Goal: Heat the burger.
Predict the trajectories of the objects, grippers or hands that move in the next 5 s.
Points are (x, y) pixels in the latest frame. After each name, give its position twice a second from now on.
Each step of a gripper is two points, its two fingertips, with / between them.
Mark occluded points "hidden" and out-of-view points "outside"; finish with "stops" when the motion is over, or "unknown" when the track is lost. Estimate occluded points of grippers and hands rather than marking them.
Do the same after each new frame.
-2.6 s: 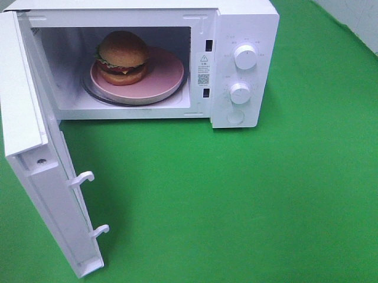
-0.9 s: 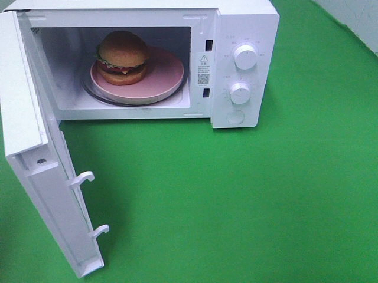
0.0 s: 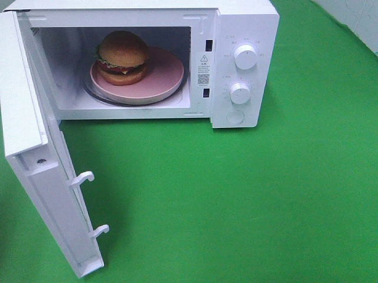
white microwave door: (43, 141) (43, 141) (43, 141) (43, 141) (62, 132) (102, 101) (116, 78) (117, 75) stops
left gripper: outside outside outside (2, 129)/(5, 131) (29, 119)/(32, 122) (73, 109)/(76, 112) (108, 93)/(112, 96) (133, 73)/(137, 75) (156, 66)/(161, 68) (171, 69)/(175, 71) (181, 85)/(186, 87)

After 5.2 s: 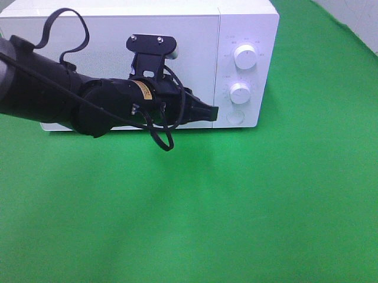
left gripper: (185, 92)/(191, 94) (194, 136)/(199, 141) (135, 150)/(139, 156) (45, 143)/(48, 148) outside outside outside outside outside outside outside

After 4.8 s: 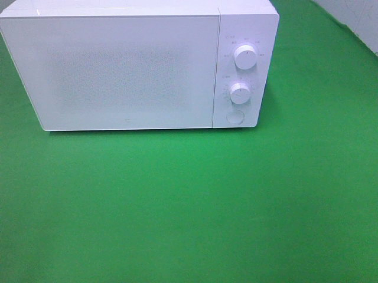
right gripper: outside outside outside outside (351, 47)/(355, 40) (310, 68)/(315, 62) (274, 91)/(284, 87) (256, 110)/(284, 109) (238, 109)/(272, 109) (229, 95)/(261, 95) (222, 92)/(253, 91)

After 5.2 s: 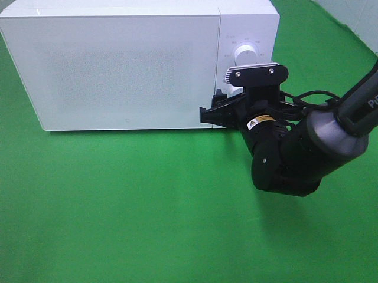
right gripper: (219, 93)/(250, 93) (224, 91)/(252, 91) (227, 89)/(250, 93) (230, 88)/(249, 96) (233, 85)/(247, 98) (238, 83)/(241, 103) (240, 83)/(238, 104) (240, 83)/(238, 104) (240, 83)/(238, 104) (240, 81)/(236, 105) (239, 81)/(235, 110)

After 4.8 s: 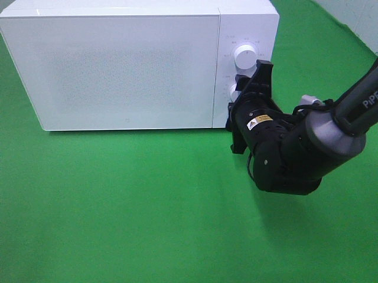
right gripper: (240, 78)/(233, 107) (239, 85)/(238, 115) (238, 91)/(244, 124) (228, 103)/(247, 97) (226, 134)/(240, 116) (244, 172)/(249, 163) outside outside outside outside outside

